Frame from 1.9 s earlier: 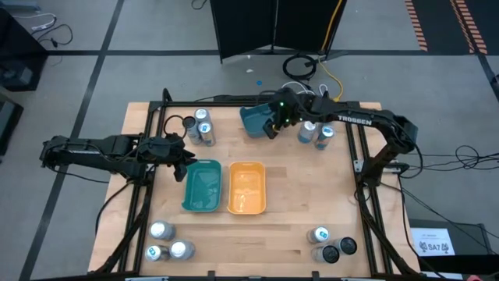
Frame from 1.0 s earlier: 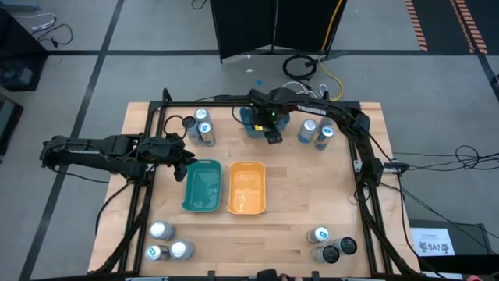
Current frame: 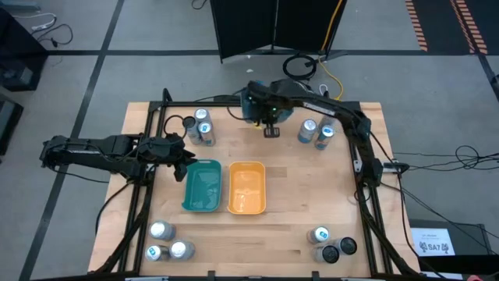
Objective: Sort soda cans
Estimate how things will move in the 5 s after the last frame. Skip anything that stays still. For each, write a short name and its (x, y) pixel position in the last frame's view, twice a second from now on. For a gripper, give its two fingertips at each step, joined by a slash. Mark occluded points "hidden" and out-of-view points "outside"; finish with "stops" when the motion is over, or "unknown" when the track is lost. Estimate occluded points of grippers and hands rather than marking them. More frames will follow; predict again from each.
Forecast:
dark blue plastic tray: (267, 104) (274, 121) (286, 144) (300, 173) (296, 190) (294, 189) stops
robot's right gripper: (266, 120)/(266, 120) (277, 134)/(277, 134) (316, 167)/(316, 167) (317, 189)/(317, 189) (312, 198)/(312, 198) (308, 192)/(308, 192) (307, 192)/(307, 192) (308, 192)/(307, 192) (308, 191)/(305, 191) (318, 186)/(315, 185) (315, 179)/(315, 176)

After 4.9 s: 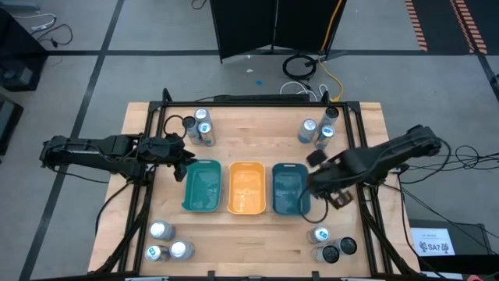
robot's left gripper: (195, 155)/(197, 160) (195, 155)/(197, 159) (195, 155)/(197, 159) (195, 155)/(197, 160) (196, 153)/(198, 157) (198, 150)/(200, 154) (197, 144)/(199, 148) stops
robot's right gripper: (321, 183)/(319, 180) (306, 157)/(308, 156) (303, 147)/(305, 145) (299, 129)/(313, 129) (295, 126)/(315, 126) (294, 126)/(313, 126) (293, 117)/(312, 115) (294, 121)/(309, 112) (303, 127)/(314, 114) (310, 134)/(317, 119) (312, 133)/(318, 120)

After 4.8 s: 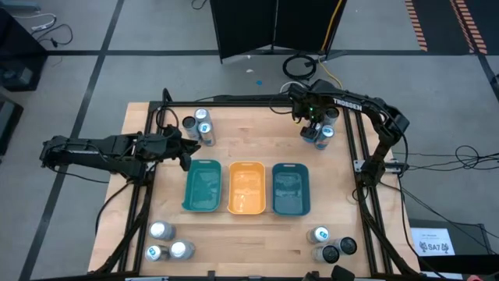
blue and silver can: (311, 131) (312, 130) (304, 122) (293, 127) (284, 152) (293, 168) (295, 172) stops
robot's right gripper: (312, 134)/(319, 119) (312, 132)/(318, 121) (305, 125)/(311, 114) (293, 123)/(303, 113) (284, 155)/(296, 146) (297, 173)/(311, 166) (294, 174)/(307, 168) (290, 174)/(304, 167) (294, 175)/(310, 168) (293, 178)/(309, 172) (286, 160)/(301, 151)

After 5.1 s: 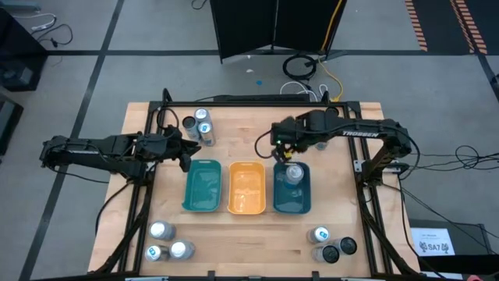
slim silver can with teal tab: (324, 138) (324, 138) (324, 138) (324, 138) (324, 138) (324, 138) (324, 138) (324, 138) (324, 142) (297, 138) (263, 132)
robot's right gripper: (284, 151)/(299, 141) (268, 142)/(282, 129) (268, 142)/(283, 131) (266, 143)/(285, 134) (294, 136)/(315, 133) (315, 140)/(337, 139) (318, 134)/(338, 136) (320, 131)/(337, 133) (322, 136)/(333, 136) (306, 123)/(318, 123) (263, 130)/(273, 126)

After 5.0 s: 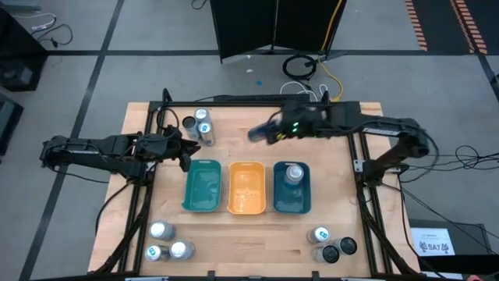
slim silver can with teal tab: (263, 132) hidden hidden hidden (252, 176) stops
robot's right gripper: (263, 130)/(273, 126) (250, 154)/(260, 146) (247, 170)/(256, 162) (248, 173)/(258, 165) (247, 174)/(259, 166) (248, 173)/(260, 165) (248, 170)/(261, 162) (250, 167)/(262, 157) stops

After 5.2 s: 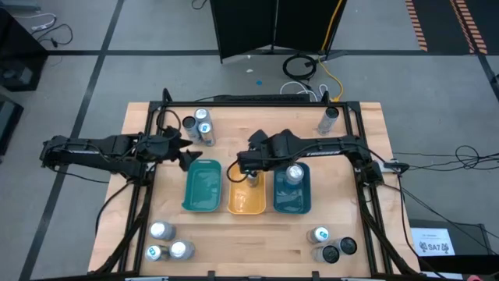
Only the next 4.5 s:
robot's left gripper: (193, 142)/(203, 152) (193, 141)/(203, 149) (183, 127)/(196, 134) (177, 116)/(193, 122) (182, 116)/(197, 122) (183, 117)/(197, 123) (185, 119)/(196, 123) stops
robot's right gripper: (260, 154)/(272, 144) (280, 143)/(291, 133) (284, 153)/(291, 144) stops

